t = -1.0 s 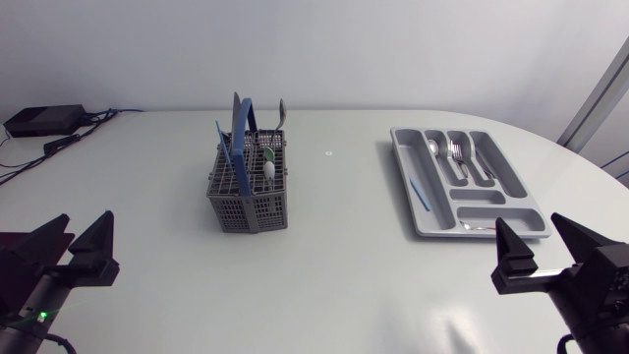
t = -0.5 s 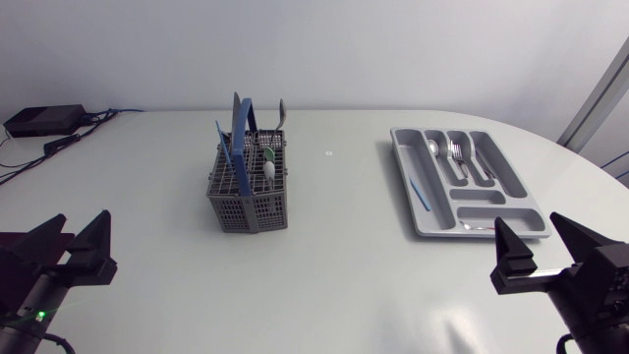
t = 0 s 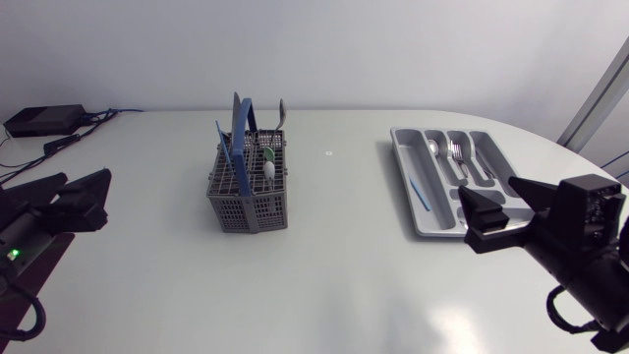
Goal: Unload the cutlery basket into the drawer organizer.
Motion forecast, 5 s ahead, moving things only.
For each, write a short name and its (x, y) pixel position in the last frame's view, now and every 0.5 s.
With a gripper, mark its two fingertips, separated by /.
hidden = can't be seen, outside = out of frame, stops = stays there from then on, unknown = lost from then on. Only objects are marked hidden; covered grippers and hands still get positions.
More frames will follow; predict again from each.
grey cutlery basket with blue handle: (250, 177) (250, 177) (259, 176) (267, 176) (273, 176) (279, 182) (292, 193) (297, 193) (293, 189) stops
robot's left gripper: (72, 182)/(124, 179) (120, 188)/(164, 192) (175, 196)/(209, 208) (220, 189)/(251, 208) (181, 179)/(211, 199) (178, 176)/(208, 195) (193, 177)/(220, 195) (221, 160)/(244, 173) (239, 180)/(246, 185) (235, 194)/(242, 198) (221, 178)/(232, 186)
robot's right gripper: (457, 189)/(510, 181) (386, 192)/(435, 175) (366, 207)/(412, 185) (316, 212)/(354, 186) (262, 174)/(295, 151) (281, 170)/(288, 165) (322, 191)/(337, 174) (361, 218)/(381, 196) (350, 209)/(353, 206) (344, 173)/(347, 172) (362, 166)/(383, 151)

